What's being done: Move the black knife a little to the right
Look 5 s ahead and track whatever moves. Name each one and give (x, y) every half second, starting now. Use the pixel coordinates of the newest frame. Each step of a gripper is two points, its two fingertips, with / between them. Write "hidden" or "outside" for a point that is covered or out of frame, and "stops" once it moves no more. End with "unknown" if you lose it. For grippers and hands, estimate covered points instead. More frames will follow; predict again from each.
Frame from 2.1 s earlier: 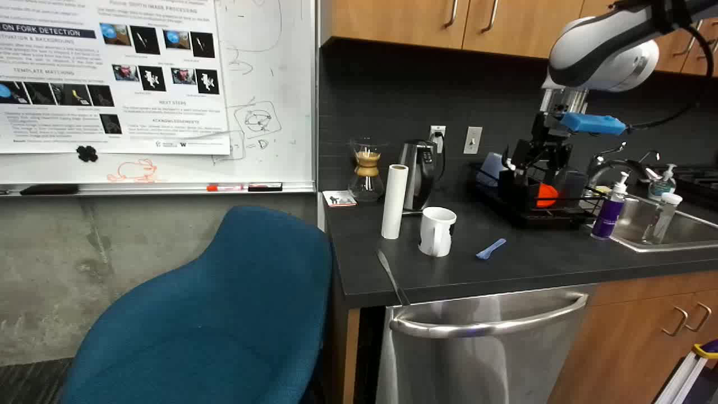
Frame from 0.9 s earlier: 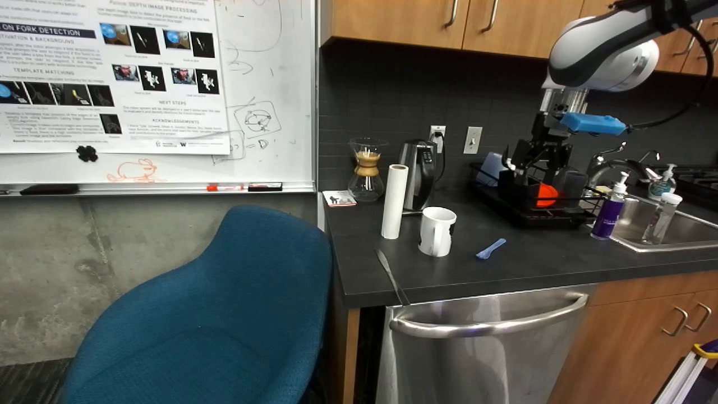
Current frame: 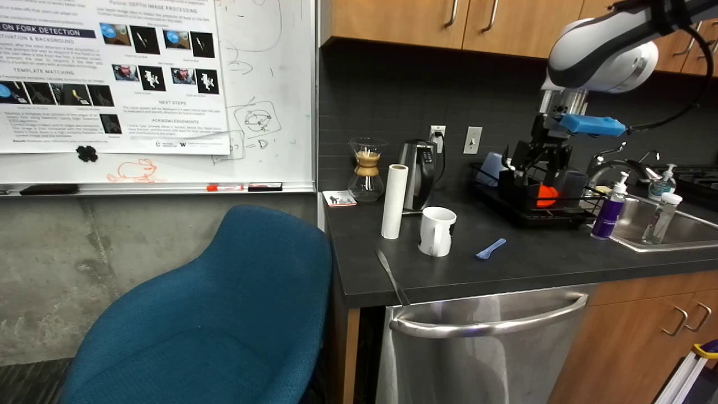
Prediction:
black knife: (393, 277) (393, 277) (393, 277) (393, 277) (393, 277) (393, 277) (393, 277) (393, 277) (393, 277) (396, 267) (401, 248)
gripper: (545, 188)/(519, 188) (543, 209)/(512, 211) (527, 236)/(493, 239) (495, 278)/(459, 285) (465, 288)/(428, 293) (437, 282)/(400, 282) (429, 290)/(391, 289) (425, 304)/(395, 305) (412, 311)/(403, 312) (408, 306)/(400, 306) (410, 283)/(402, 284)

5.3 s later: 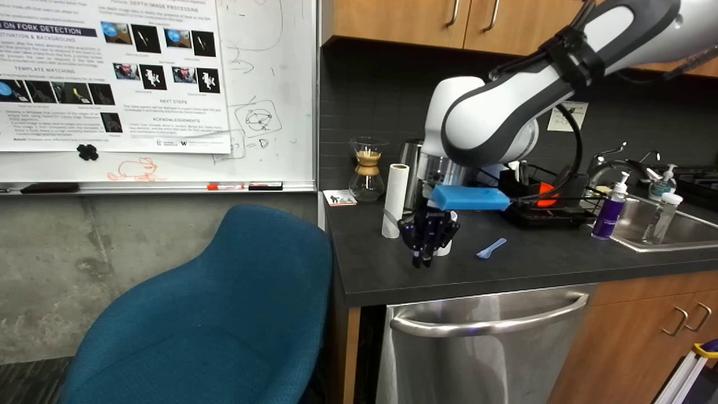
black knife: (404, 235) (439, 230) (473, 226) (495, 218) (503, 209) (512, 200) (514, 204) (510, 214) (500, 221) (490, 224) (483, 222)
gripper: (424, 267)/(416, 267) (477, 251)/(473, 253) (515, 243)/(516, 245) (537, 220)/(542, 222) (531, 212)/(538, 214) (526, 203)/(533, 205) (522, 205)/(530, 207) (515, 217)/(523, 220) (505, 224)/(512, 226) (494, 224)/(501, 226) (489, 222)/(495, 224)

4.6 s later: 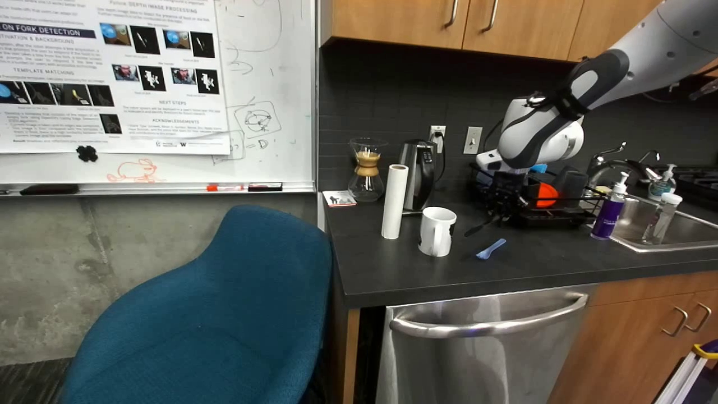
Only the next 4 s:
black knife: (488, 223) (482, 222) (481, 224) (478, 234) (477, 237) stops
gripper: (493, 223)/(499, 226) (488, 221)/(494, 224) (488, 224)/(494, 226) (488, 227)/(494, 230) (479, 217)/(496, 224) (475, 195)/(501, 206) (483, 196)/(509, 207) (491, 197)/(507, 211) (505, 198)/(506, 212)

